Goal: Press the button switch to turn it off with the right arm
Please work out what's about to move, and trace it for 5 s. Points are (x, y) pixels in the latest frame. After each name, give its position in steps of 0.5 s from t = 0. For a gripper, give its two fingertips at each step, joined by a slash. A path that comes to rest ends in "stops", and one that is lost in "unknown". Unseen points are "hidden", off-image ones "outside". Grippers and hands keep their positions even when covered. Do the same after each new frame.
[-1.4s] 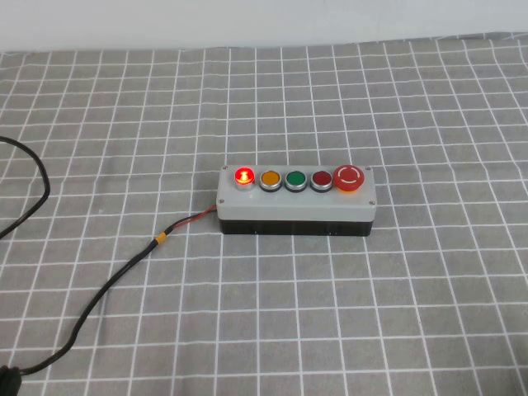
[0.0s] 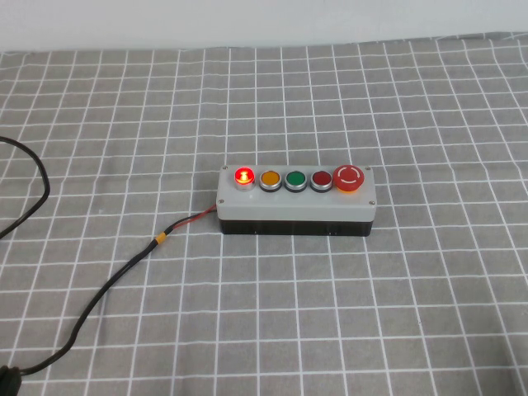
robot's right gripper: outside outside outside outside (379, 78)/(379, 78) (244, 141)/(244, 141) (238, 166)/(238, 166) (242, 177)/(242, 177) (241, 194)/(241, 194) (231, 137)/(231, 137) (233, 130)/(233, 130)

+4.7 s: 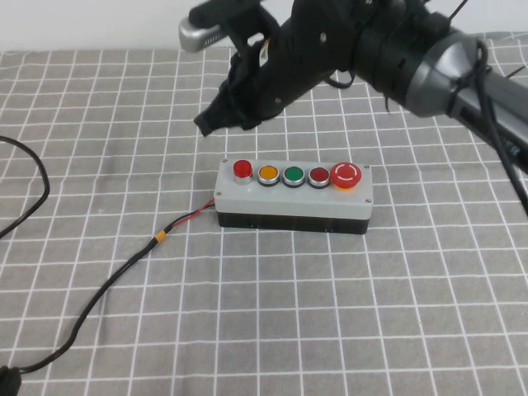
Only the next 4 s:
robot's right gripper: (226, 119)/(227, 119) (237, 84)/(237, 84) (325, 64)/(326, 64) (401, 228)/(401, 228) (440, 164)/(440, 164) outside outside outside outside

